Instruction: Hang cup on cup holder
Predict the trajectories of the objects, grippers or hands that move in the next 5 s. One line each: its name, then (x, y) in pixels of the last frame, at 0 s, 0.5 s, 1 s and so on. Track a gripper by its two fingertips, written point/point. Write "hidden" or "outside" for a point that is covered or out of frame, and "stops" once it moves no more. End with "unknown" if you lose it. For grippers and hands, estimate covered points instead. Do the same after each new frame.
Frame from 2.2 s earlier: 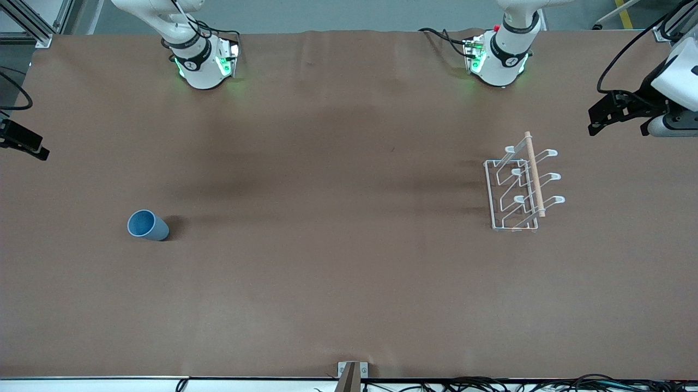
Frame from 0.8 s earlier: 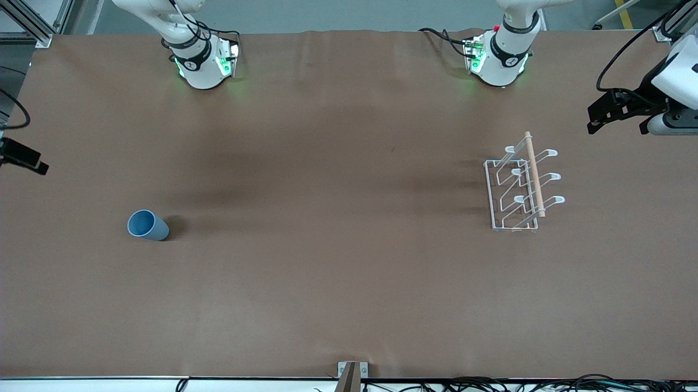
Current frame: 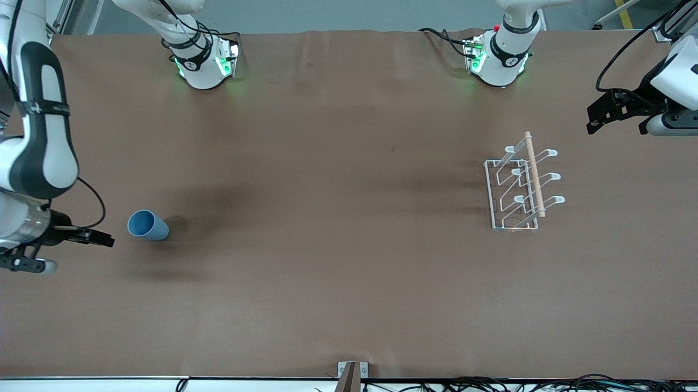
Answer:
blue plastic cup: (148, 225) (148, 225) (148, 225) (148, 225) (148, 225) (182, 207) (225, 183) (268, 160) (290, 143) (309, 128) (325, 115)
robot's left gripper: (591, 131)/(639, 131) (591, 130)/(639, 130) (591, 130)/(639, 129) (590, 129)/(638, 129) (590, 128)/(637, 128) (589, 128)/(637, 128) (579, 130)/(626, 131) (514, 127)/(559, 138) (448, 105)/(490, 126) (388, 86)/(425, 115) (356, 94)/(384, 126)
robot's right gripper: (77, 237)/(108, 242) (103, 226)/(132, 230) (114, 220)/(142, 222) (122, 223)/(141, 224) (135, 222)/(136, 222) (116, 212)/(117, 212) (154, 194)/(155, 193) (248, 169)/(249, 168) (297, 144)/(298, 143) (318, 144)/(319, 143) (311, 124)/(311, 123)

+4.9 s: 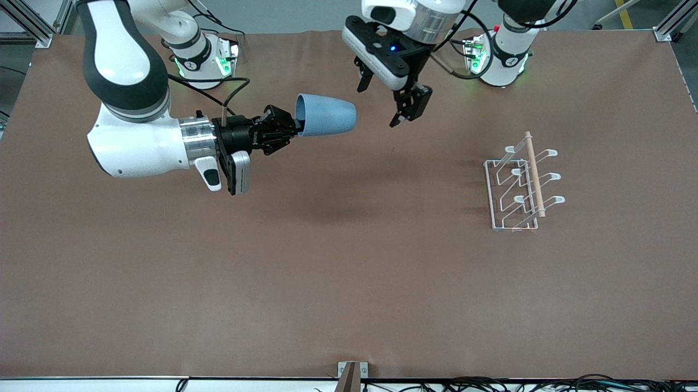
blue plastic cup: (325, 115) (325, 114) (324, 113) (324, 112) (323, 112) (322, 115) (324, 118) (366, 134) (433, 150) (503, 159) (527, 171)
robot's left gripper: (361, 92)/(391, 124) (344, 87)/(370, 120) (332, 82)/(356, 115) (325, 87)/(347, 120) (320, 98)/(341, 130) (319, 106)/(335, 132) (321, 108)/(337, 134) (358, 122)/(376, 146) (446, 142)/(465, 164) (501, 145)/(519, 167) (528, 158)/(538, 183)
robot's right gripper: (312, 126)/(312, 124) (311, 124)/(311, 122) (311, 122)/(311, 121) (311, 122)/(311, 121) (311, 123)/(311, 120) (310, 124)/(311, 122) (305, 131)/(309, 117) (275, 153)/(284, 129) (199, 174)/(217, 152) (134, 183)/(164, 164) (46, 187)/(88, 173)

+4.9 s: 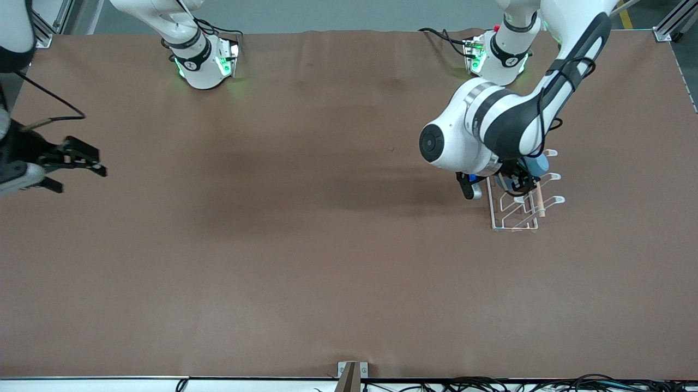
blue plastic cup: (528, 169) (523, 179) (527, 177) (532, 175) (531, 181) (532, 185) (524, 191) (513, 199) (508, 203) stops
robot's left gripper: (526, 155)/(538, 179) (524, 168)/(531, 194) (530, 165)/(537, 190) (535, 164)/(545, 188) (534, 170)/(544, 193) (537, 175)/(546, 198) (529, 176)/(542, 202) (530, 181)/(551, 206) (530, 176)/(570, 193) (538, 153)/(590, 157) (540, 145)/(594, 147)
robot's right gripper: (62, 188)/(102, 173) (17, 178)/(64, 164) (8, 176)/(56, 161) (20, 156)/(64, 155) (11, 140)/(56, 140) (10, 141)/(56, 140) (10, 145)/(56, 145) (13, 137)/(58, 141) (13, 137)/(58, 141) (11, 138)/(56, 141) (7, 138)/(54, 141)

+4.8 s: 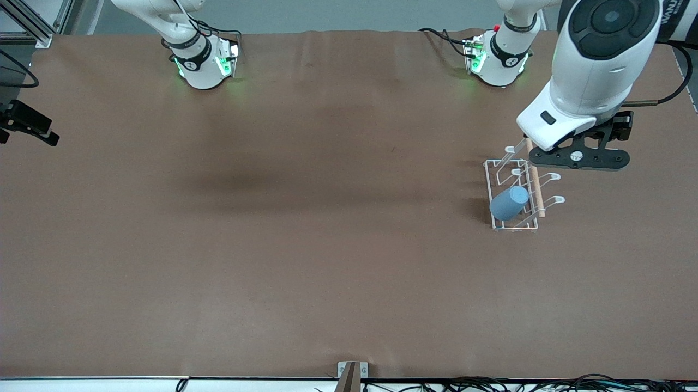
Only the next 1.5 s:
robot's left gripper: (544, 140)/(598, 142) (546, 145)/(598, 145) (578, 136)/(626, 132) (577, 125)/(623, 120)

